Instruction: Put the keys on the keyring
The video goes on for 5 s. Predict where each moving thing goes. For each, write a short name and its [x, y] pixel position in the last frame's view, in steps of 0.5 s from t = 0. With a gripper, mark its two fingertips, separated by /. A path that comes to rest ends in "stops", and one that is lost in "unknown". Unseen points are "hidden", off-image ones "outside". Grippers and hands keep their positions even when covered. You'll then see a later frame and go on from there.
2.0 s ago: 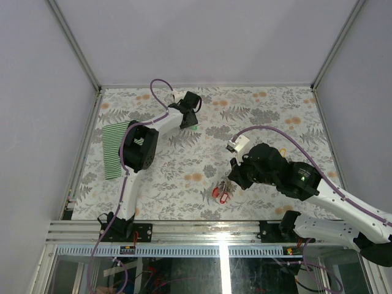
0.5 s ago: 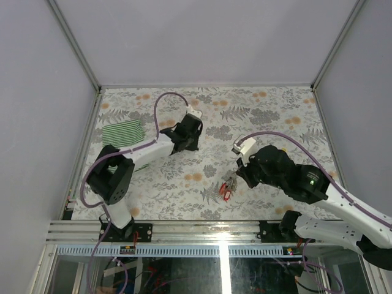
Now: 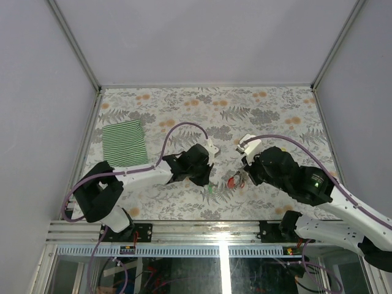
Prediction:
key with green tag: [210, 187] [207, 184] [205, 180] [204, 179] [204, 179] [205, 179] hidden hidden hidden hidden [216, 158]
robot's left gripper: [208, 181]/[208, 181] [199, 174]/[200, 175] [194, 170]/[200, 171] [194, 172]/[201, 173] [196, 171]/[205, 171] [196, 173]/[202, 173] [199, 174]/[201, 174] [199, 173]/[199, 173] [203, 166]/[203, 166] [209, 155]/[210, 155] [214, 155]/[215, 155]
robot's right gripper: [244, 167]/[244, 167] [244, 168]/[244, 168] [243, 169]/[243, 169] [242, 171]/[242, 171] [243, 171]/[243, 171] [243, 172]/[243, 172] [243, 172]/[243, 172] [242, 173]/[242, 173] [243, 173]/[243, 173] [245, 164]/[245, 164] [238, 160]/[238, 160]

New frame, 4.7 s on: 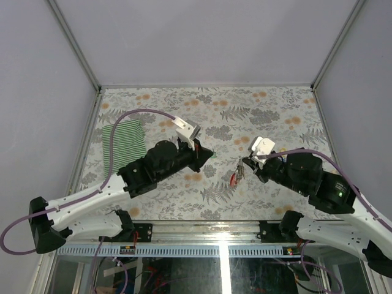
key with green tag: [213, 155] [218, 162] [202, 141] [199, 146] [198, 150] [198, 151] [197, 154] [198, 154] [199, 154] stops
keyring with red-tagged keys: [238, 172] [224, 183] [207, 177] [205, 175] [202, 174] [200, 174] [201, 173] [204, 175] [207, 177] stops
robot's left gripper: [213, 152]/[213, 152] [216, 155]/[216, 155] [200, 135]/[200, 136] [196, 139]/[196, 139] [195, 142]/[195, 142] [196, 145]/[196, 146] [197, 148]/[197, 148] stops
robot's right gripper: [242, 159]/[242, 159] [229, 167]/[229, 167] [212, 165]/[212, 165] [210, 157]/[210, 157] [206, 155]/[206, 155] [203, 154]/[203, 154] [203, 154]/[203, 154] [203, 154]/[203, 154] [204, 156]/[204, 156] [208, 161]/[208, 161] [209, 158]/[209, 158]

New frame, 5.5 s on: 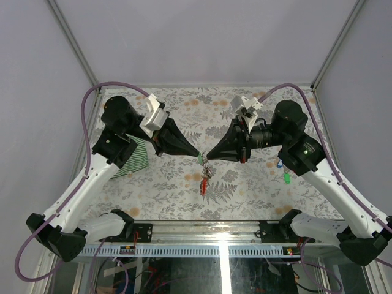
key with green tag: [201, 158] [201, 159] [201, 160] [201, 160] [202, 161] [204, 165] [207, 179] [207, 184] [207, 180] [207, 181] hidden
keyring with red-tagged keys: [206, 175] [206, 173] [206, 175] [206, 176] [215, 165] [230, 156] [231, 156] [237, 157] [240, 156] [244, 154] [244, 156]
robot's left gripper: [199, 152]/[198, 153] [200, 154]/[199, 154] [200, 155]/[200, 155] [200, 155]/[200, 156] [201, 154]/[201, 154] [203, 160]/[203, 160] [211, 176]/[211, 177] [210, 180]/[210, 180] [201, 170]/[207, 173] [203, 171]/[215, 174] [201, 175]/[209, 178]
robot's right gripper: [208, 156]/[208, 156] [206, 155]/[206, 155] [207, 156]/[207, 156] [207, 154]/[207, 154] [215, 147]/[215, 147] [236, 137]/[236, 137] [241, 138]/[241, 138] [245, 137]/[245, 137] [250, 137]/[250, 137] [253, 138]/[253, 138] [253, 139]/[253, 139]

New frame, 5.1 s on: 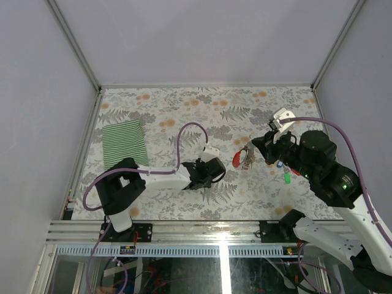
robot's left gripper: [201, 177]/[207, 179] [202, 180]/[203, 180] [198, 179]/[200, 180] [196, 172]/[203, 175] [209, 163]/[212, 168] [206, 171]/[209, 177] [206, 173]/[208, 179] [206, 175]/[207, 178] [209, 170]/[209, 171] [206, 175]/[206, 175] [206, 177]/[206, 178]

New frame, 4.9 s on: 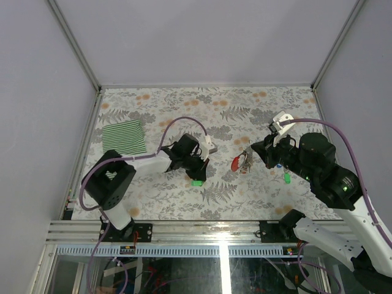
key with green tag: [198, 183] [201, 181] [203, 181] [203, 181] [203, 181] [203, 181] [203, 181] [204, 181] [209, 173] [213, 158] [211, 158]
keyring with red-tagged keys: [243, 160] [243, 161] [244, 161] [244, 160] [243, 160] [242, 161] [240, 162] [240, 161] [240, 163] [232, 169] [220, 179]
robot's left gripper: [206, 178]/[206, 178] [205, 170]/[208, 173] [201, 169]/[207, 172] [201, 174]/[207, 177] [201, 174]/[208, 176] [202, 171]/[209, 174] [204, 174]/[209, 177] [207, 175]/[207, 175] [209, 165]/[210, 165] [210, 150]/[210, 150] [212, 152]/[212, 153]
robot's right gripper: [252, 145]/[252, 145] [253, 145]/[253, 145] [253, 145]/[253, 145] [253, 145]/[253, 145] [253, 145]/[253, 145] [252, 145]/[252, 145] [250, 146]/[250, 146] [250, 146]/[250, 146] [250, 147]/[250, 147] [239, 153]/[239, 153] [224, 163]/[224, 163]

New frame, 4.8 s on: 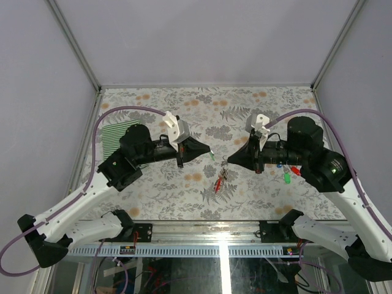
key with green tag: [212, 154] [211, 163] [210, 167] [210, 167] [210, 168] [209, 166] [209, 165] [209, 163] [210, 161] stops
keyring with red-tagged keys: [221, 176] [219, 182] [216, 184] [215, 182] [214, 182] [213, 181] [213, 180] [214, 179] [213, 177] stops
robot's left gripper: [211, 149]/[211, 149] [212, 156]/[212, 156] [211, 160]/[211, 161] [211, 160]/[211, 161] [212, 161]/[211, 162] [211, 161]/[211, 162] [210, 160]/[210, 161] [210, 160]/[210, 160] stops
robot's right gripper: [228, 159]/[228, 159] [222, 166]/[222, 166] [219, 166]/[219, 166] [217, 166]/[217, 166] [216, 166]/[216, 166] [215, 164]/[215, 164] [216, 161]/[216, 161] [216, 159]/[216, 159] [215, 156]/[215, 156] [216, 153]/[216, 153] [216, 151]/[216, 151]

